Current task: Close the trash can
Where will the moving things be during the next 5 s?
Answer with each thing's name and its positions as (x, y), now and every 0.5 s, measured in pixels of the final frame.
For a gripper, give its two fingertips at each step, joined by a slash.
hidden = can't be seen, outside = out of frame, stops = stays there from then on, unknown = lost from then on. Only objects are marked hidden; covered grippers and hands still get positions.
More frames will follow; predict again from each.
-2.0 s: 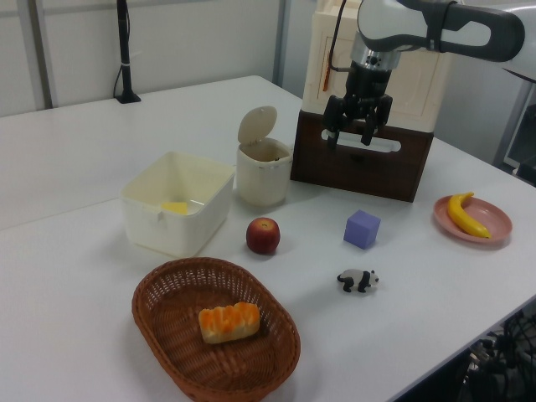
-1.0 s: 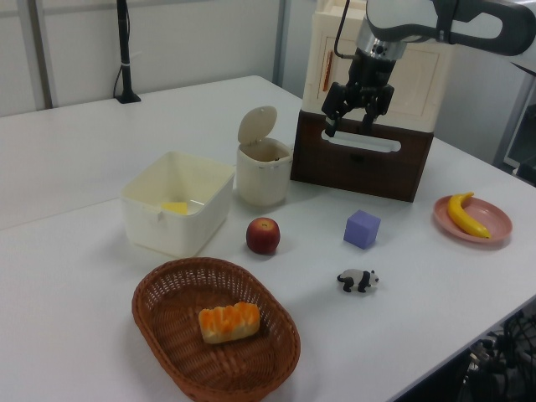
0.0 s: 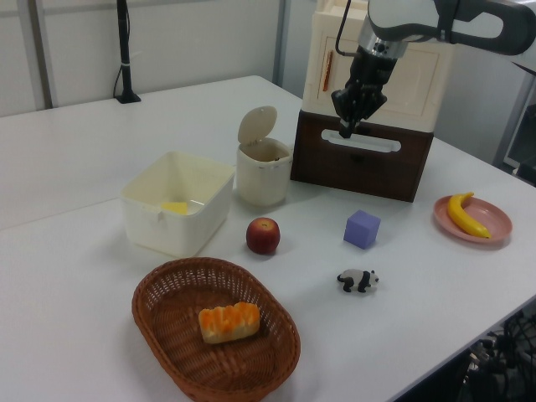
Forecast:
gripper: (344, 136)/(344, 136) (319, 101)/(318, 101) (291, 88)/(291, 88) (271, 91)/(271, 91) (268, 89)/(268, 89) (265, 100)/(264, 100) (265, 96)/(265, 96) (263, 97)/(263, 97) (261, 103)/(261, 103) (263, 110)/(263, 110) (267, 116)/(267, 116)

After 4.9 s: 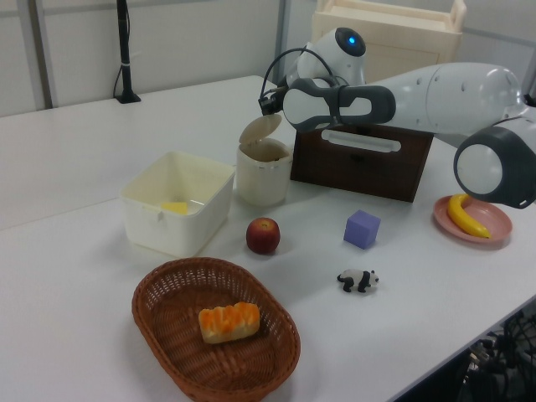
cream trash can lid: (260, 129) (262, 132) (263, 137) (264, 143) (264, 150) stops
gripper: (266, 115)/(266, 115) (271, 118)/(270, 118) (273, 128)/(272, 128) (273, 140)/(273, 140) (274, 151)/(273, 152) (273, 153)/(273, 153) (278, 128)/(278, 128) (317, 120)/(314, 121) (346, 136)/(322, 140) (363, 129)/(333, 134) (369, 125)/(339, 129)

